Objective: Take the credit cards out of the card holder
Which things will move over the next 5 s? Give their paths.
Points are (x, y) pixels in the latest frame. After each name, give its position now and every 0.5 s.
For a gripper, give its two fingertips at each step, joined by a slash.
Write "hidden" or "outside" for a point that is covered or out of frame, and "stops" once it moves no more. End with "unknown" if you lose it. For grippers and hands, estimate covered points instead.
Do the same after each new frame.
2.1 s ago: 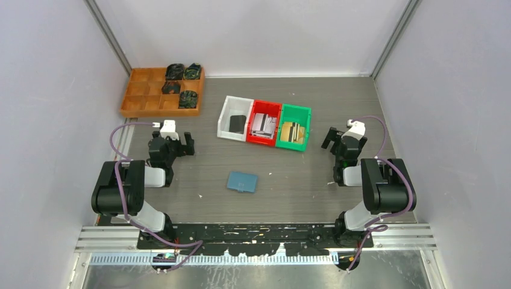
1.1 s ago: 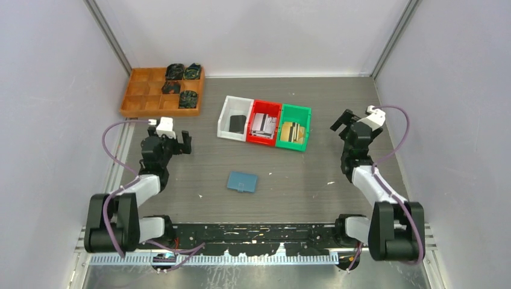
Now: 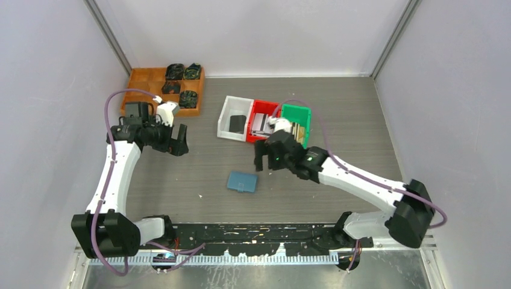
blue card holder: (243, 182) (243, 182) (243, 182) (243, 182) (243, 182) hidden hidden (221, 169) (218, 176) stops
robot's left gripper: (167, 143)/(187, 150) (171, 150)/(190, 158) (174, 152)/(192, 162) (176, 154)/(193, 163) (176, 152)/(192, 162) (179, 153)/(193, 165) (187, 158)/(194, 182) (203, 166)/(204, 190) (203, 161)/(205, 184) (206, 178)/(206, 180) (206, 175)/(207, 178)
robot's right gripper: (256, 162)/(279, 158) (240, 200)/(257, 183) (239, 195)/(252, 178) (240, 190)/(253, 171) (240, 193)/(248, 172) (239, 176)/(241, 173) (234, 165)/(234, 164) (218, 166)/(218, 166) (215, 175)/(215, 175) (212, 177)/(215, 169) (229, 173)/(235, 157)

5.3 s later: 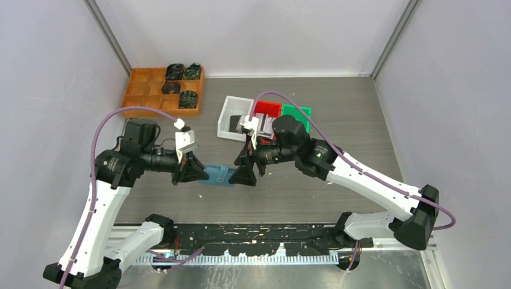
blue card holder: (218, 176) (217, 172) (216, 169) (217, 167) (216, 168) (214, 169) (216, 166) (218, 161) (217, 157) (218, 158) (220, 162)
robot's left gripper: (208, 173)/(209, 175) (206, 168)/(209, 181) (209, 168)/(211, 180) (211, 172)/(212, 176) (210, 174)/(210, 178) (207, 173)/(208, 188) (211, 167)/(212, 173) (212, 160)/(213, 167) (212, 155)/(213, 164) (207, 149)/(212, 169) (209, 158)/(211, 168)
robot's right gripper: (229, 181)/(234, 164) (226, 180)/(227, 177) (223, 176)/(224, 173) (222, 176)/(225, 167) (223, 177)/(225, 167) (225, 175)/(226, 171) (227, 170)/(227, 167) (229, 167)/(229, 164) (229, 164)/(229, 161) (230, 166)/(230, 163) (230, 169)/(231, 166)

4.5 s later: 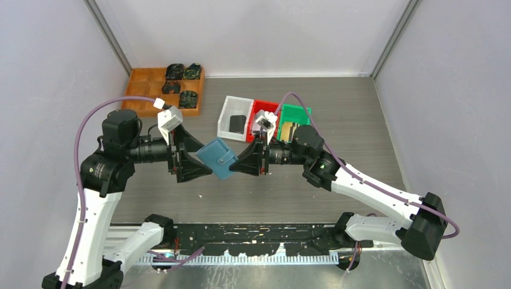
robot's left gripper: (207, 149)/(212, 170) (210, 158)/(211, 166) (210, 160)/(211, 162) (209, 157)/(211, 175) (211, 164)/(212, 165) (207, 155)/(208, 156) (204, 155)/(206, 156) (204, 154)/(206, 155) (204, 153)/(205, 154) stops
robot's right gripper: (230, 166)/(230, 163) (230, 169)/(231, 166) (227, 169)/(228, 164) (227, 170)/(227, 167) (229, 172)/(229, 168) (227, 154)/(241, 140) (213, 158)/(224, 149) (215, 149)/(216, 148) (209, 155)/(223, 145) (213, 153)/(220, 149) (216, 148)/(217, 148)

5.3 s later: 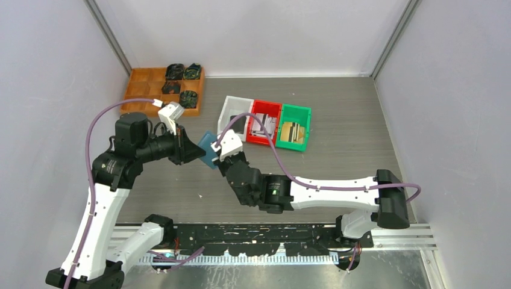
blue card holder: (212, 151) (212, 154) (220, 159) (221, 159) (221, 160) (222, 159) (224, 159) (226, 158) (224, 162) (221, 166) (219, 171)
robot's left gripper: (202, 150)/(204, 151) (201, 154)/(203, 155) (207, 158)/(208, 159) (209, 160)/(210, 162) (210, 159)/(210, 161) (210, 161)/(210, 163) (212, 156)/(214, 172) (210, 157)/(213, 168) (204, 163)/(208, 181) (201, 172)/(203, 183) (202, 167)/(204, 175)
robot's right gripper: (223, 144)/(223, 144) (238, 135)/(255, 127) (231, 174)/(242, 159) (222, 167)/(229, 153) (228, 156)/(231, 149) (231, 146)/(231, 145) (236, 135)/(236, 135) (233, 146)/(234, 145) (232, 150)/(232, 150) (228, 155)/(229, 154) (222, 158)/(222, 158)

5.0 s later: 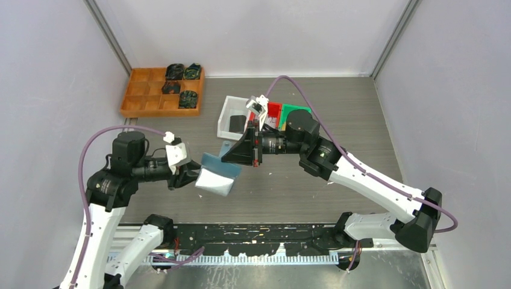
blue card holder: (219, 172) (217, 178) (216, 175) (215, 172) (211, 171) (212, 164) (214, 148) (214, 141) (214, 140) stops
robot's left gripper: (203, 167)/(205, 175) (208, 171)/(209, 179) (206, 168)/(208, 189) (205, 157)/(210, 180) (210, 167)/(211, 174) (212, 160)/(212, 161) (214, 140)/(214, 140) (215, 135)/(215, 135) stops
robot's right gripper: (222, 158)/(222, 158) (218, 159)/(218, 159) (219, 159)/(219, 158) (217, 160)/(217, 160) (212, 158)/(212, 157) (226, 142)/(229, 135) (234, 154)/(235, 150) (233, 162)/(235, 157) (232, 162)/(234, 157) (229, 157)/(231, 154) (221, 150)/(223, 145)

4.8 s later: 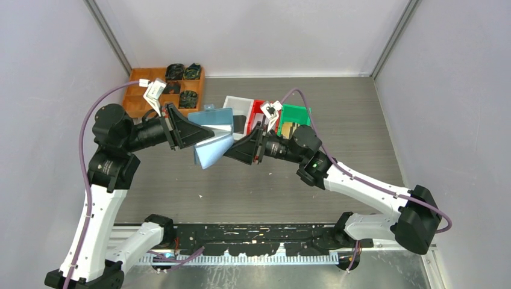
robot's left gripper: (213, 131)/(214, 132) (214, 132)/(214, 132) (206, 132)/(213, 143) (197, 148)/(204, 172) (201, 143)/(205, 152) (206, 145)/(207, 146) (208, 141)/(208, 142) stops
robot's right gripper: (223, 152)/(225, 148) (220, 144)/(221, 139) (219, 136)/(219, 136) (223, 138)/(223, 137) (216, 149)/(216, 148) (218, 159)/(217, 154) (230, 168)/(229, 165) (230, 166)/(230, 161) (232, 169)/(231, 163) (232, 166)/(232, 160) (232, 161)/(232, 157)

